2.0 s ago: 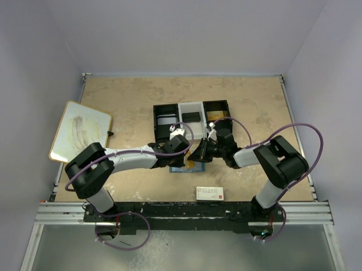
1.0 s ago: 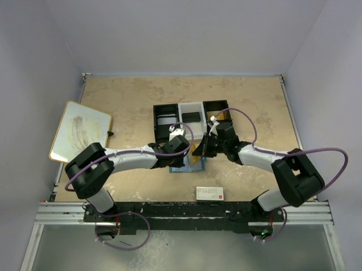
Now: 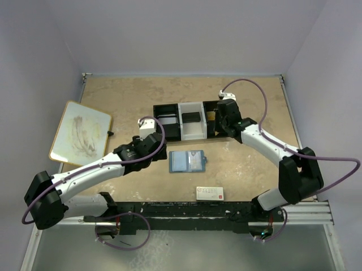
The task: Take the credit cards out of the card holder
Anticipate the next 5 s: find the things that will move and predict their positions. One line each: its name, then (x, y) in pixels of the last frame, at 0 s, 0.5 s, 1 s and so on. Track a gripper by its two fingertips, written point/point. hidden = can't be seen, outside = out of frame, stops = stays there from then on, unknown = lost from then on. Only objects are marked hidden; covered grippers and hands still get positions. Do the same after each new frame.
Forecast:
robot's right gripper: (216, 124)/(216, 124) (207, 124)/(207, 124) (213, 116)/(213, 116) (211, 113)/(211, 113) (213, 114)/(213, 114) (213, 116)/(213, 116) (213, 115)/(213, 115) (213, 119)/(215, 115) (214, 120)/(215, 115) (213, 122)/(216, 114) (214, 109)/(219, 101)

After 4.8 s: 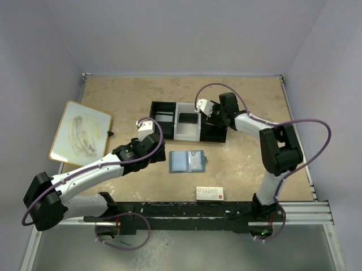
blue card holder: (187, 161) (187, 161) (187, 161) (187, 161) (184, 165) (185, 164) (186, 163) (184, 166) stops
silver credit card: (195, 161) (195, 161) (195, 161) (195, 161) (191, 160) (186, 157) (184, 156) (179, 160) stops
robot's left gripper: (148, 154)/(162, 152) (157, 152)/(171, 151) (170, 146)/(183, 147) (176, 152)/(187, 155) (170, 162)/(179, 164) (172, 172)/(180, 173) (179, 177)/(188, 177) (176, 170)/(185, 170) (160, 160)/(169, 160) (169, 158)/(175, 158) (171, 159)/(173, 160)
robot's right gripper: (213, 119)/(217, 110) (209, 109)/(218, 106) (200, 156)/(207, 157) (198, 156)/(206, 159) (190, 151)/(197, 154) (195, 149)/(204, 152) (183, 152)/(190, 154) (180, 149)/(188, 149) (178, 158)/(183, 159) (179, 161)/(182, 163) (181, 161)/(182, 162)

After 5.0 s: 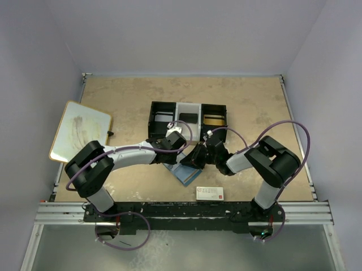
robot's left gripper: (171, 159)/(173, 160) (171, 159)/(172, 160) (171, 161)/(172, 161) (169, 160)/(171, 160) (169, 160)/(171, 161) (169, 161)/(170, 161) (169, 161)/(170, 161) (169, 161)/(169, 161) (169, 161)/(169, 161) (167, 162)/(169, 162) (177, 155)/(180, 155)

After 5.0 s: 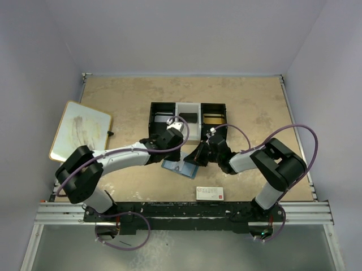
silver credit card: (179, 161) (179, 161) (179, 161) (180, 159) (183, 154) (186, 149) (182, 138) (171, 121) (162, 116) (163, 117) hidden
robot's left gripper: (177, 156)/(180, 156) (172, 162)/(173, 162) (172, 162)/(172, 162) (172, 162)/(172, 162) (172, 162)/(172, 162) (169, 159)/(172, 159) (139, 148)/(154, 146) (102, 137)/(118, 130) (95, 140)/(112, 132) stops
robot's right gripper: (184, 159)/(184, 159) (182, 158)/(184, 159) (179, 162)/(180, 163) (179, 161)/(180, 162) (181, 160)/(181, 160) (188, 151)/(188, 151) (185, 136)/(185, 136) (175, 123)/(175, 123) (164, 115)/(164, 115) stops

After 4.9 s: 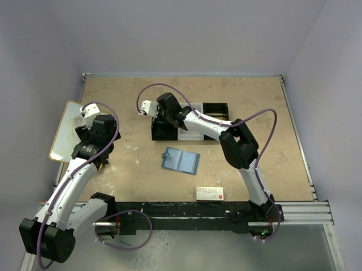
small white box: (210, 194) (210, 194) (210, 194) (210, 194) (210, 194) (210, 194) (210, 194) (210, 194) (210, 194) (215, 193) (230, 188)
robot's right gripper: (165, 113)/(165, 113) (164, 112)/(164, 112) (165, 114)/(165, 114) (166, 118)/(167, 113) (166, 118)/(168, 112) (166, 118)/(168, 112) (165, 120)/(168, 111) (168, 106)/(176, 98) (180, 141)/(192, 137) (171, 202)/(184, 197) (201, 188)/(215, 191)

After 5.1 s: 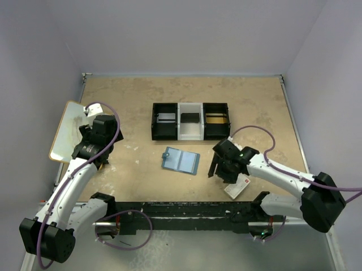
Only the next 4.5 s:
small white box: (237, 186) (237, 186) (237, 186) (239, 185) (248, 182) (251, 182) (255, 183) stops
robot's left gripper: (97, 139)/(114, 132) (97, 139)/(114, 132) (98, 139)/(115, 132) (98, 139)/(115, 132) (99, 139)/(115, 132) (99, 139)/(116, 132) (100, 138)/(116, 132) (101, 138)/(117, 132) (131, 146)/(143, 141) (150, 160)/(160, 157)
robot's right gripper: (208, 176)/(221, 181) (195, 182)/(208, 184) (200, 194)/(215, 197) (206, 191)/(221, 196) (218, 170)/(231, 180) (222, 157)/(236, 167) (220, 169)/(234, 180) (225, 162)/(238, 174) (195, 148)/(205, 151) (190, 151)/(199, 151)

